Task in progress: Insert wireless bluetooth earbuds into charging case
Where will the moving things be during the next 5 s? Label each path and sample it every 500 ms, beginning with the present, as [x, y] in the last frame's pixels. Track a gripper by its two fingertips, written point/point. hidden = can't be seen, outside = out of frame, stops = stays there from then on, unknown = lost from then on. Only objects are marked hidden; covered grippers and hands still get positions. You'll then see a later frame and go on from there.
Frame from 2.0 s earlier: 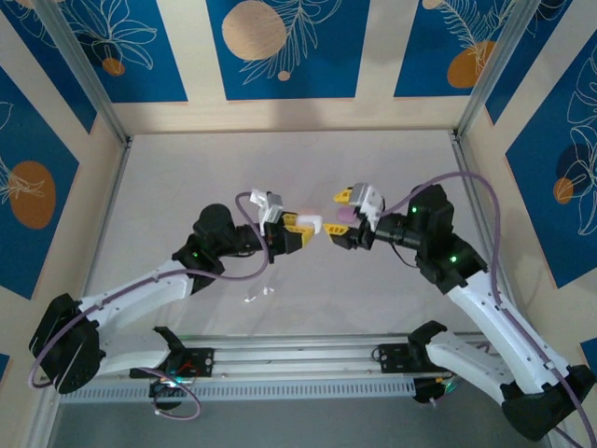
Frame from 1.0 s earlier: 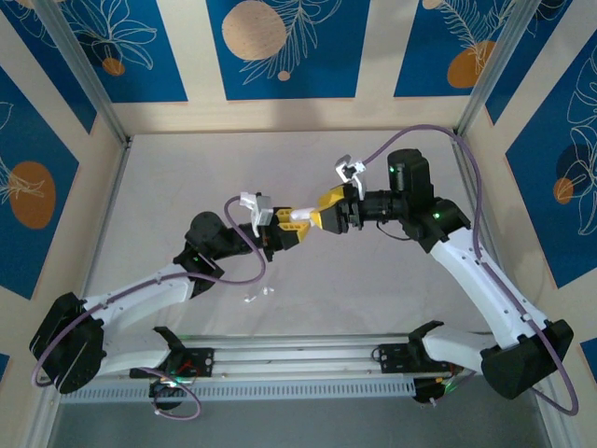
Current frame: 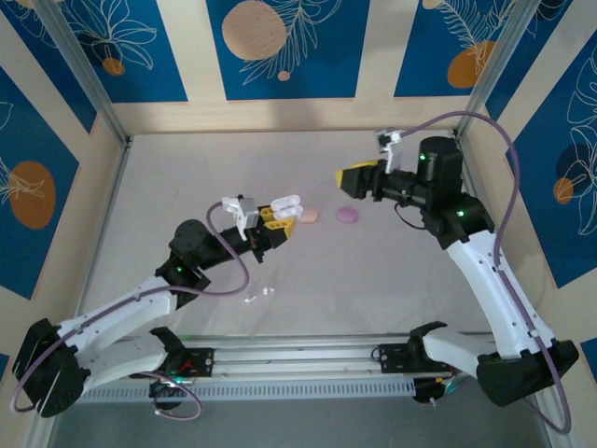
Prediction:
white earbud charging case: [287, 210] [258, 204] [241, 203] [227, 200] [232, 199] [236, 199] stops
white earbud: [268, 291] [268, 291] [268, 291] hidden hidden hidden hidden hidden [280, 278] hidden hidden
robot's left gripper: [290, 211]/[294, 217] [260, 206]/[265, 212] [236, 203]/[242, 208] [228, 200]/[234, 205] [232, 200]/[238, 205] [236, 200]/[242, 205] [241, 200]/[247, 205] stops
robot's right gripper: [345, 164]/[361, 161] [306, 237]/[319, 236] [273, 278]/[283, 266] [266, 286]/[274, 273] [268, 287]/[275, 274] [272, 280]/[279, 272] [279, 274]/[289, 266] [275, 278]/[286, 269] [273, 273]/[286, 263] [276, 276]/[287, 267] [278, 283]/[290, 273]

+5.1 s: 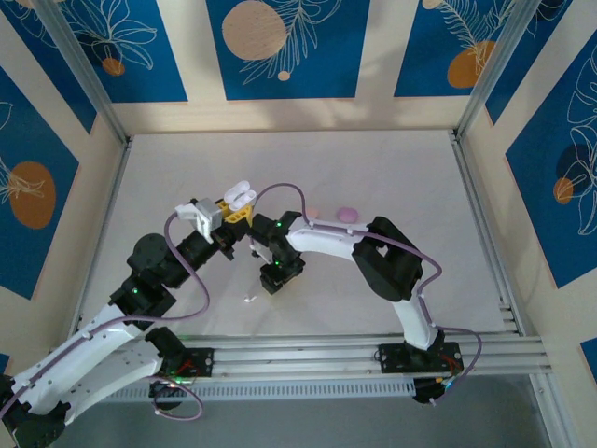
white earbud charging case: [240, 199] [237, 198] [237, 198] [237, 198] [237, 198] [236, 198] [250, 197] [282, 205] [293, 208] stops
white earbud: hidden [277, 283] [277, 283] [277, 283] [277, 282] [277, 282] hidden hidden [303, 206] hidden hidden
robot's left gripper: [241, 199]/[247, 204] [238, 199]/[244, 204] [238, 199]/[244, 204] [238, 199]/[244, 204] [238, 199]/[244, 204] [237, 199]/[243, 204] [250, 198]/[256, 202] [287, 206]/[291, 211] [296, 211]/[300, 215] stops
robot's right gripper: [278, 282]/[290, 272] [270, 276]/[284, 266] [274, 277]/[285, 268] [276, 275]/[285, 268] [275, 274]/[285, 268] [276, 273]/[284, 268] [312, 233]/[321, 231] [333, 185]/[344, 183] [311, 185]/[322, 182] [305, 189]/[315, 185] [304, 192]/[315, 186]

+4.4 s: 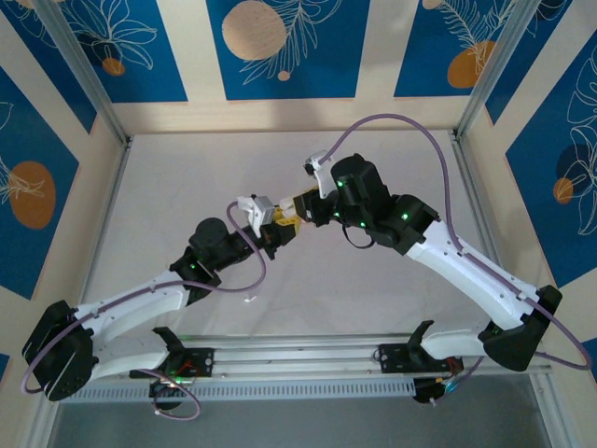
robot's right gripper: [305, 189]/[315, 185] [306, 191]/[317, 186] [300, 195]/[314, 188] [305, 191]/[325, 184] [308, 189]/[323, 186] [303, 192]/[315, 189] [306, 192]/[314, 189] [310, 191]/[316, 189] [308, 198]/[313, 192] [312, 198]/[317, 191] [308, 207]/[314, 197]

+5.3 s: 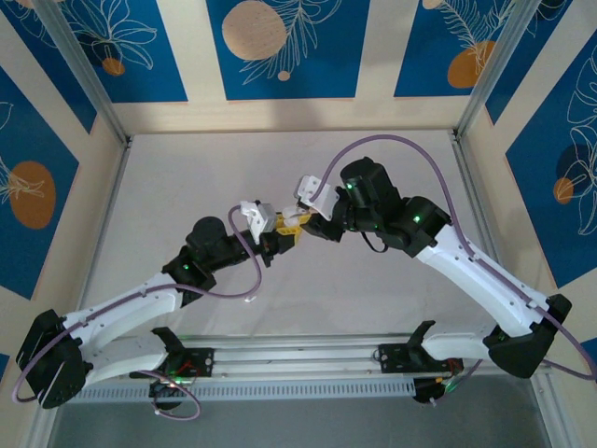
white earbud charging case: [294, 217] [294, 214] [292, 213] [291, 212] [291, 212] [291, 211] [291, 211] [288, 209] [261, 201] [226, 194] [208, 193]
white earbud: [298, 217] [300, 215] [299, 214] hidden [297, 214] [297, 213] [298, 213] [295, 210] [269, 199] [234, 191] [216, 189]
robot's left gripper: [298, 219]/[301, 225] [297, 216]/[300, 222] [296, 215]/[300, 220] [295, 213]/[299, 219] [294, 213]/[298, 219] [294, 213]/[298, 219] [294, 213]/[298, 219] [294, 213]/[298, 218] [268, 201]/[273, 206] [230, 196]/[236, 199] [203, 195]/[211, 197]
robot's right gripper: [307, 209]/[314, 197] [311, 215]/[320, 198] [314, 185]/[326, 178] [302, 205]/[317, 198] [307, 202]/[318, 196] [311, 203]/[319, 196] [315, 196]/[323, 191] [311, 199]/[320, 194] [343, 191]/[354, 190] [289, 261]/[299, 256] [253, 289]/[261, 277]

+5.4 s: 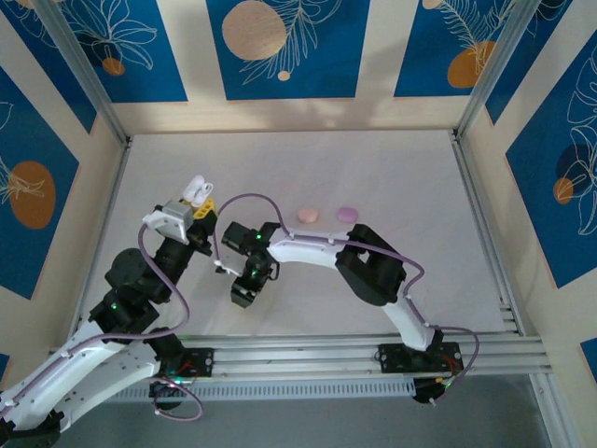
white earbud charging case: [198, 193] [200, 193] [204, 193] [213, 193] [217, 192] stops
white earbud: [206, 189] [208, 189] [212, 189] [221, 189] [225, 189] stops
white earbud: hidden hidden hidden [262, 289] hidden hidden hidden hidden hidden [289, 271] [289, 271]
robot's left gripper: [200, 196]/[208, 198] [201, 196]/[209, 198] [205, 196]/[213, 199] [215, 195]/[223, 198] stops
robot's right gripper: [243, 296]/[251, 283] [245, 296]/[251, 284] [251, 291]/[256, 282] [280, 275]/[287, 269] [266, 274]/[280, 266] [263, 286]/[277, 274] [271, 279]/[284, 268] [285, 270]/[297, 261] [307, 255]/[319, 248] [293, 257]/[309, 253] [289, 261]/[304, 258]

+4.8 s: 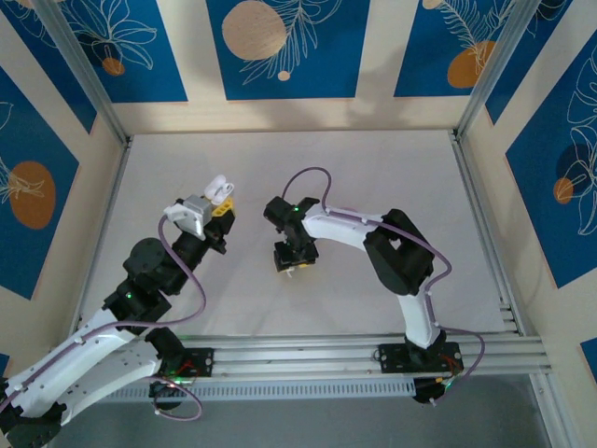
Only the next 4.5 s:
white earbud charging case: [218, 191] [218, 191] [218, 191] [234, 194] [281, 199] [309, 208] stops
white earbud: [227, 189] [227, 189] [227, 189] [242, 191] [288, 197] [315, 207] hidden hidden hidden hidden
white earbud: [289, 271] [289, 271] [291, 271] [299, 268] hidden [316, 202] hidden hidden hidden hidden
robot's left gripper: [219, 195]/[227, 198] [220, 195]/[227, 198] [219, 195]/[226, 198] [234, 196]/[240, 199] [286, 200]/[291, 204] [313, 211]/[318, 215] [315, 207]/[320, 211] stops
robot's right gripper: [290, 261]/[305, 258] [291, 262]/[303, 259] [292, 261]/[301, 259] [309, 244]/[318, 243] [345, 186]/[354, 187] [327, 182]/[335, 183] [318, 188]/[326, 187] [315, 190]/[324, 189] stops

